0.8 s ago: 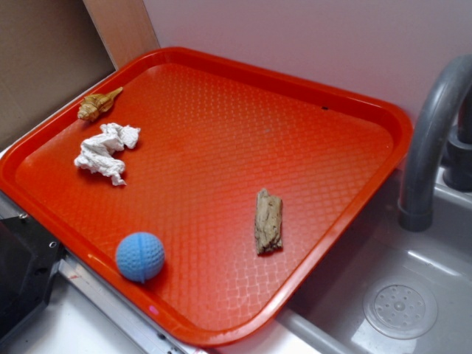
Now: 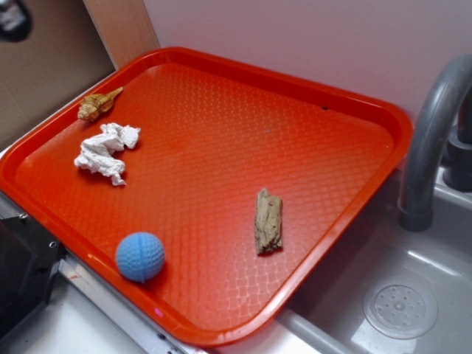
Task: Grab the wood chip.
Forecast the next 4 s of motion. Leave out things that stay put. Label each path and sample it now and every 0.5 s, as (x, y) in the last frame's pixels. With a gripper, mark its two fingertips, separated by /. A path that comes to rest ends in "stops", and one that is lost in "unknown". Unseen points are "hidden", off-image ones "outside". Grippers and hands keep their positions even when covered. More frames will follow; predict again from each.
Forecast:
wood chip: (268, 222) (268, 222) (268, 222) (270, 222) (277, 222) (275, 224) (275, 225) (226, 183) (138, 72)
robot's right gripper: outside/(28, 31) (106, 94)/(168, 89) (194, 159)/(261, 160) (254, 207)/(321, 220) (271, 231)/(337, 246) (272, 233)/(320, 243) (272, 232)/(302, 239) (237, 199)/(263, 208) (158, 61)/(179, 66)

